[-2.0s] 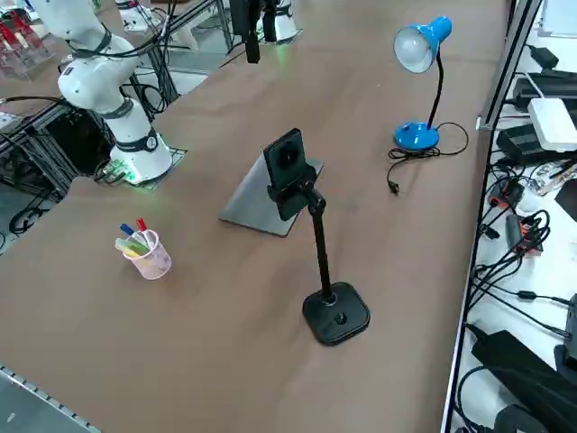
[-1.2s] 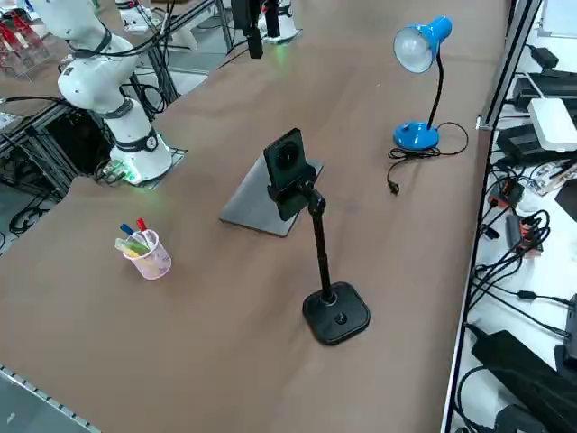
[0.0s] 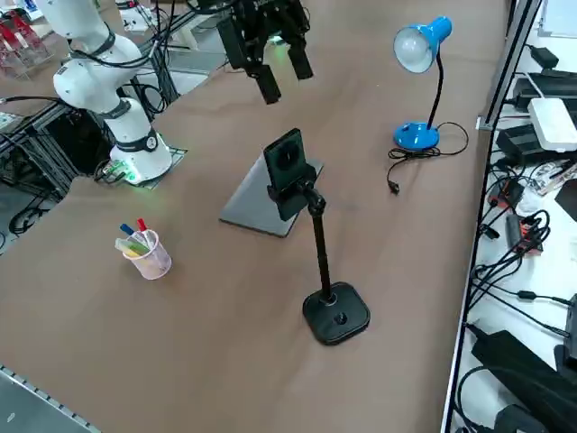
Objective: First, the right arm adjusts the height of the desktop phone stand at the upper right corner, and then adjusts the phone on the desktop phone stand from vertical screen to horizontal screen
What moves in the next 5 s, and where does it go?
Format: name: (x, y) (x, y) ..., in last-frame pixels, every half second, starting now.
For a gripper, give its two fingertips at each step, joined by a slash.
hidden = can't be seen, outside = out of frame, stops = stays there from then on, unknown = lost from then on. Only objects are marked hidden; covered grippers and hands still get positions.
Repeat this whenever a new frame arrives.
gripper: (274, 104)/(307, 80) (291, 131)/(325, 107) (301, 162)/(335, 134) (303, 188)/(335, 161) (300, 200)/(327, 178) (308, 202)/(333, 181) (311, 205)/(334, 186) (309, 206)/(332, 187) (305, 211)/(328, 191) (305, 216)/(327, 198) (310, 214)/(323, 203)

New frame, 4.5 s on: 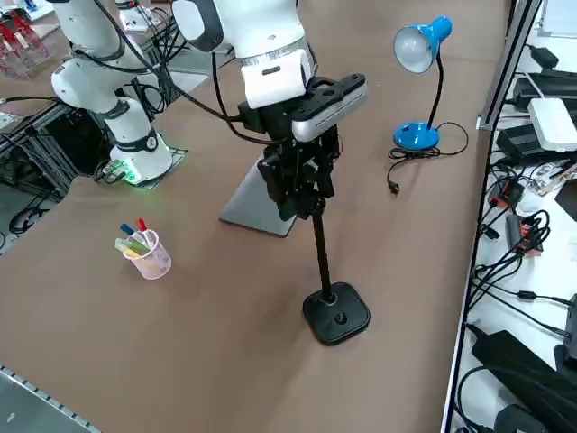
black smartphone: (289, 174) (287, 178) (287, 179) (288, 179) (289, 180) (289, 181) (289, 182) (289, 184) (289, 184) stops
gripper: (305, 216)/(327, 198) (310, 214)/(323, 203) (310, 214)/(323, 204) (312, 215)/(325, 205) (314, 217)/(327, 207) (314, 219)/(327, 209) (314, 221)/(327, 211) (314, 222)/(327, 212) stops

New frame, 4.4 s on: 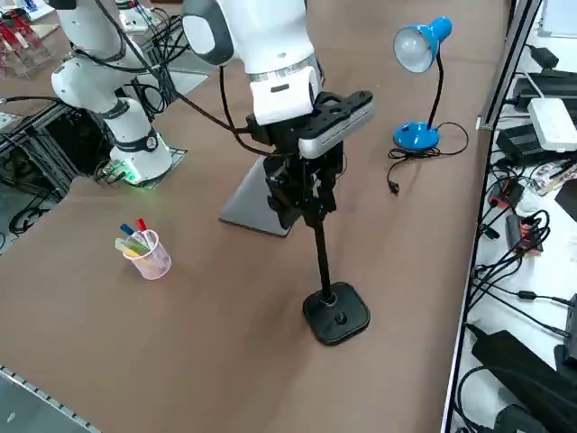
black smartphone: (289, 185) (290, 188) (290, 191) (290, 194) (291, 200) (291, 206) (292, 213) (293, 221) stops
black desktop phone stand: (322, 264) (322, 266) (323, 267) (323, 269) (323, 271) (324, 273) (324, 276) (325, 280) stops
gripper: (315, 224)/(327, 214) (315, 225)/(327, 215) (315, 229)/(328, 219) (316, 235)/(328, 226) (316, 241)/(327, 231) (316, 246)/(328, 236) (318, 255)/(330, 245) (319, 263)/(330, 253) (320, 267)/(331, 257) (312, 276)/(330, 261) (301, 286)/(332, 260)

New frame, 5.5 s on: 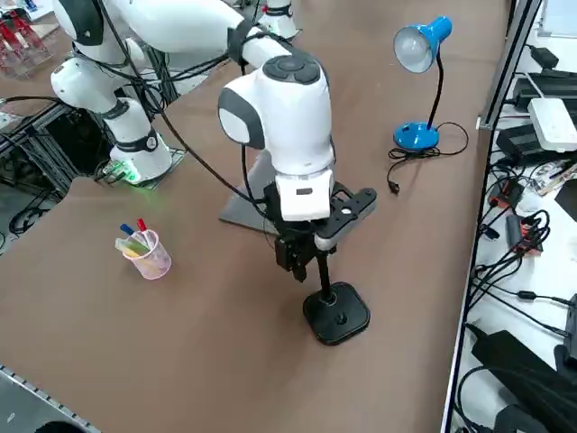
gripper: (299, 278)/(330, 251) (304, 267)/(336, 239) (316, 229)/(344, 202) (346, 195)/(360, 175) (358, 199)/(355, 181) (355, 223)/(345, 211) (346, 237)/(330, 227) (339, 245)/(318, 234) (332, 252)/(313, 242) (327, 253)/(309, 242) (324, 254)/(306, 244)

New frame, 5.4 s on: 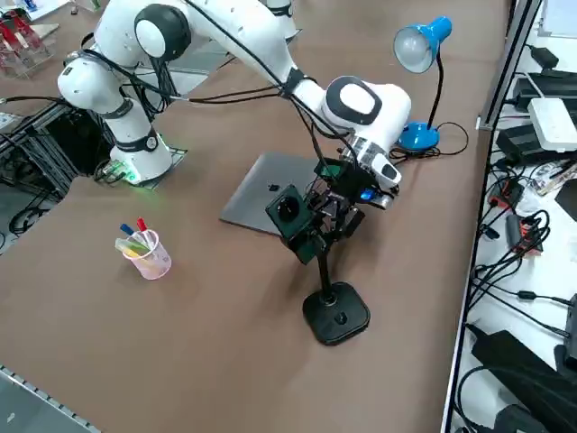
black smartphone: (295, 225) (296, 225) (297, 225) (298, 223) (302, 220) (306, 218) (309, 216) (310, 217) stops
gripper: (319, 255)/(301, 245) (317, 255)/(300, 246) (312, 255)/(303, 249) (315, 251)/(309, 248) (317, 247)/(312, 244) (321, 243)/(316, 240) (326, 240)/(322, 237) (326, 239)/(323, 235) (329, 236)/(326, 232) (334, 235)/(330, 232) (335, 231)/(331, 227)

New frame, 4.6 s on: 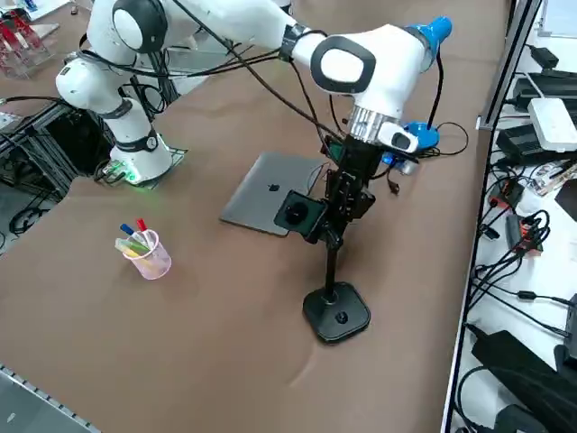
black smartphone: (313, 217) (313, 217) (314, 216) (315, 216) (316, 215) (317, 215) (319, 215) (320, 216) (315, 217) (308, 219) (302, 221)
gripper: (334, 234)/(331, 230) (335, 230)/(331, 225) (337, 224)/(333, 219) (339, 220)/(335, 215) (340, 217)/(336, 212) (342, 216)/(338, 210) (347, 216)/(343, 210) (349, 217)/(345, 212) (349, 217)/(344, 211) (364, 210)/(349, 192) (366, 199)/(342, 172)

